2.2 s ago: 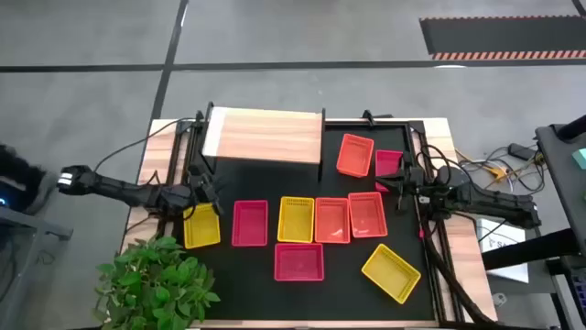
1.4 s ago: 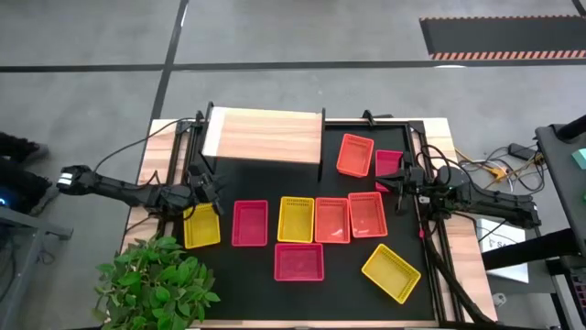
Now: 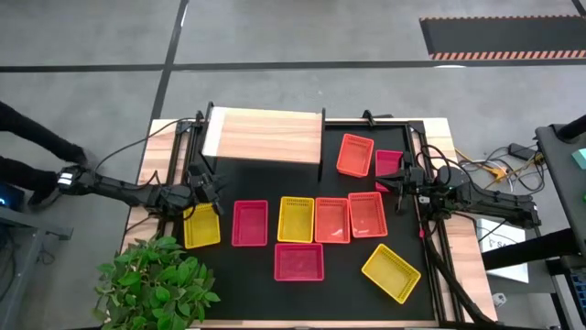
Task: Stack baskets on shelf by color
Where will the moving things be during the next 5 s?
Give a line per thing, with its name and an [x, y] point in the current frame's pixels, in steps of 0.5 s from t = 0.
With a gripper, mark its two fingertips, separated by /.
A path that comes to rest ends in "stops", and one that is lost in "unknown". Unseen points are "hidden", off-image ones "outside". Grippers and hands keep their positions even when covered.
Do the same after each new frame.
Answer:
left gripper: [229, 182]/[227, 180] [229, 182]/[227, 180] [229, 183]/[227, 180] [231, 184]/[229, 179] [235, 183]/[234, 176] [235, 181]/[234, 174] [234, 178]/[234, 173] [247, 184]/[246, 178] stops
right gripper: [375, 178]/[375, 181] [375, 177]/[375, 180] [375, 177]/[375, 180] [374, 179]/[375, 183] [368, 186]/[369, 189] [354, 199]/[355, 202] [341, 212]/[342, 215] [322, 238]/[324, 241] [307, 239]/[311, 243] [305, 237]/[311, 240] [305, 233]/[314, 236]

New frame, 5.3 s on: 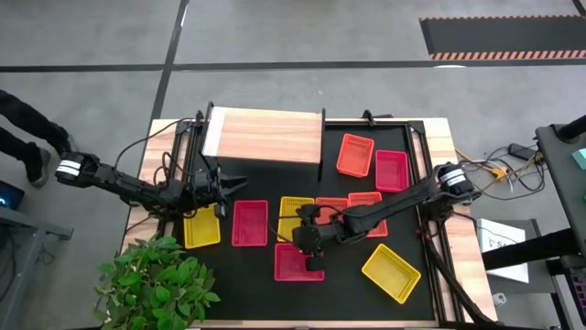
yellow basket: [296, 219] [296, 219] [296, 219] [296, 217] [297, 216] [297, 215] [295, 215] [293, 218] [300, 168] [302, 137] [304, 130]
right gripper: [305, 231]/[315, 234] [297, 226]/[310, 227] [298, 225]/[312, 226] [300, 223]/[314, 225] [302, 221]/[316, 223] [303, 223]/[316, 224] [310, 221]/[314, 221] [311, 220]/[314, 219] [317, 176]/[320, 176] [318, 145]/[320, 145] [318, 138]/[322, 138]

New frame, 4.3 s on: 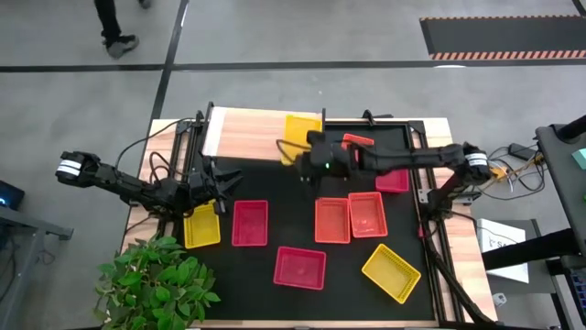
yellow basket: [301, 141] [304, 131] stops
left gripper: [244, 176]/[242, 170] [244, 176]/[242, 170] [244, 176]/[242, 170] [244, 176]/[242, 170] [251, 181]/[249, 174] [264, 188]/[262, 181] [278, 209]/[278, 202] [270, 227]/[271, 220] [249, 231]/[252, 225] [235, 229]/[243, 225] [232, 228]/[238, 227]
right gripper: [317, 149]/[320, 149] [319, 138]/[321, 138] [318, 137]/[322, 138] [320, 139]/[331, 141] [330, 177]/[332, 196] [340, 200]/[341, 214] [354, 201]/[355, 209] [361, 199]/[363, 207] stops

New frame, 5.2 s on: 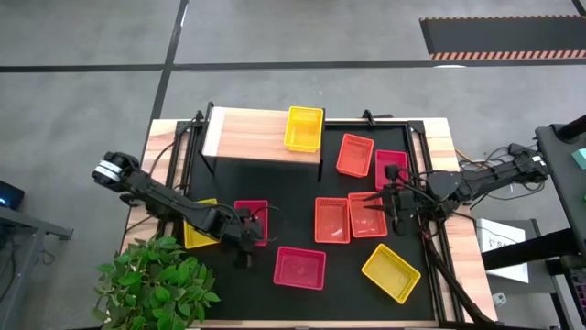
pink-red basket: [250, 223] [253, 230] [266, 231] [266, 207] [255, 167] [244, 135] [238, 131] [236, 127] stops
left gripper: [233, 228]/[236, 227] [235, 235]/[238, 235] [248, 237]/[250, 237] [247, 216]/[250, 216] [235, 179]/[238, 179] [224, 148]/[227, 148] [220, 141]/[223, 141] [218, 136]/[220, 136] [216, 135]/[218, 135] [216, 135]/[224, 135] [229, 135]/[238, 135]

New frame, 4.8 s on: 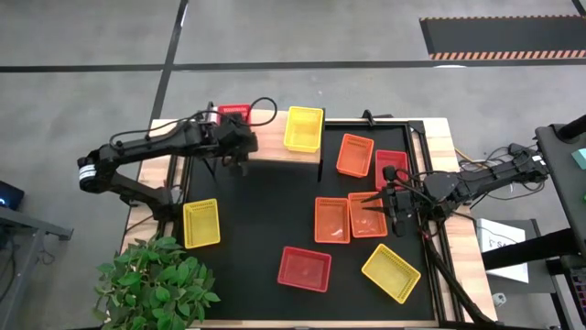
left gripper: [219, 136]/[228, 136] [244, 134]/[254, 135] [238, 131]/[248, 132] [236, 129]/[246, 131] [234, 126]/[245, 128] [238, 139]/[249, 141] [253, 186]/[264, 187] [265, 223]/[276, 225] [271, 235]/[282, 237] [281, 233]/[292, 235] [301, 219]/[312, 221]

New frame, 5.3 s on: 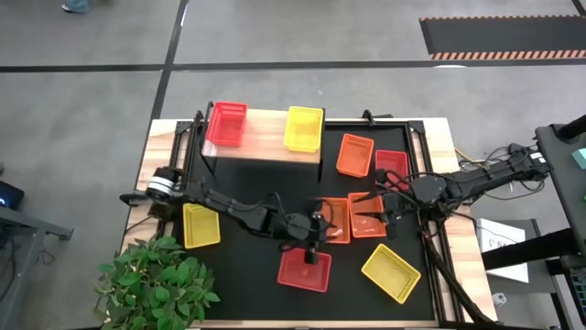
orange basket: [332, 220] [332, 220] [332, 220] [332, 220] [332, 220] [332, 216] [334, 220] [328, 212] [306, 178] [284, 145] [266, 118]
left gripper: [317, 218]/[328, 220] [312, 221]/[323, 223] [314, 225]/[325, 226] [312, 225]/[322, 226] [314, 225]/[317, 225] [314, 221]/[317, 221] [316, 221]/[319, 222] [308, 213]/[310, 214] [286, 183]/[289, 183] [264, 153]/[267, 153] [247, 129]/[250, 129]

